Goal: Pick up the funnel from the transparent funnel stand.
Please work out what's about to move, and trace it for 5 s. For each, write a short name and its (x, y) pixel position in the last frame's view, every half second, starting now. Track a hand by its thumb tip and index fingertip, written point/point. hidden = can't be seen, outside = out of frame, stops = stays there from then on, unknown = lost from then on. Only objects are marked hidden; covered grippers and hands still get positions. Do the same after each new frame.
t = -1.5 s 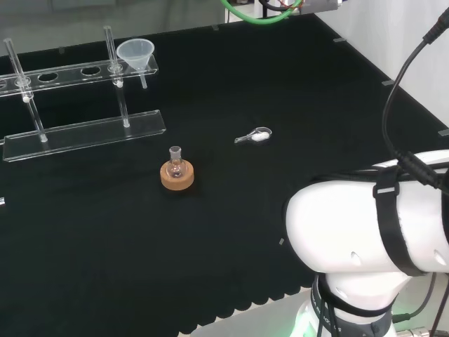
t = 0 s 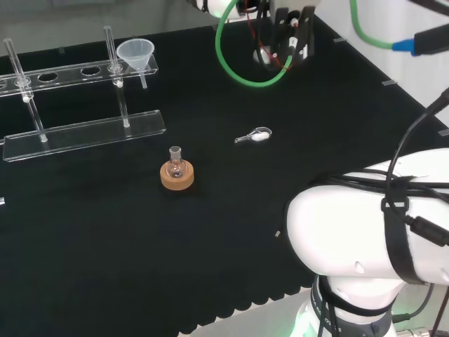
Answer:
five-fingered robot hand: (191, 1)/(260, 58) (179, 8)/(247, 64) (159, 14)/(225, 66) (138, 20)/(204, 61) (139, 25)/(199, 55) (140, 28)/(196, 52) (142, 32)/(192, 48) (131, 54)/(177, 65) (133, 69)/(175, 73) (119, 44)/(162, 48) (113, 53)/(154, 54)

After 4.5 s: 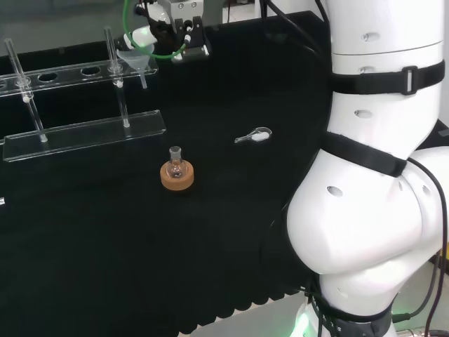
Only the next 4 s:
translucent plastic funnel: (137, 56) (137, 56) (137, 56) (138, 57) (136, 59) (138, 53) (140, 35) (142, 15) (155, 4)
five-fingered robot hand: (119, 44)/(162, 48) (113, 53)/(154, 54) (109, 63)/(150, 60) (112, 65)/(148, 58) (116, 69)/(145, 58) (122, 65)/(148, 53) (124, 48)/(151, 36) (126, 29)/(154, 15) (137, 12)/(169, 4)

